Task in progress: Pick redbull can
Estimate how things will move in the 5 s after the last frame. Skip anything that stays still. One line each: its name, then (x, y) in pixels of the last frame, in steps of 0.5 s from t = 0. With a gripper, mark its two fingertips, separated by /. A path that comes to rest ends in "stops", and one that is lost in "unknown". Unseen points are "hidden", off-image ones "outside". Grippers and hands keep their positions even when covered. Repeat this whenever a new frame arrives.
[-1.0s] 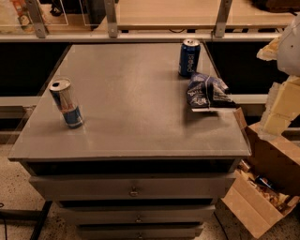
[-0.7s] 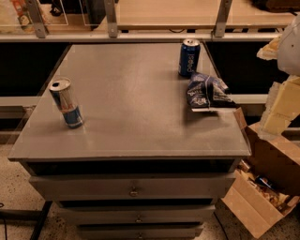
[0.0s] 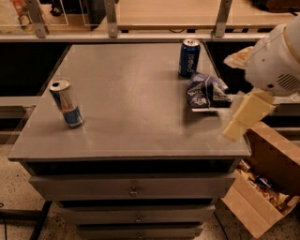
robot gripper: (226, 137)/(226, 61) (194, 141)/(200, 61) (179, 141)/(190, 61) (172, 134)/(188, 63) (161, 120)/(188, 65) (143, 110)/(176, 61) (128, 102)/(163, 56) (115, 101)/(148, 54) (105, 102)/(134, 54) (94, 106)/(120, 55) (86, 110)/(110, 59)

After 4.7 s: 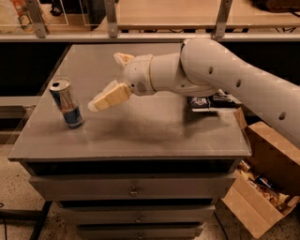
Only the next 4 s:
blue and silver Red Bull can: (67, 103) (67, 103) (67, 103) (67, 103) (67, 103) (67, 102) (67, 99) (72, 96) (86, 84)
robot gripper: (91, 107)/(116, 56) (83, 112)/(107, 60) (75, 116)/(98, 65) (69, 120)/(91, 68) (63, 117)/(83, 69) (59, 111)/(75, 72) (57, 100)/(67, 80) (62, 95)/(72, 76) (77, 83)/(87, 65)

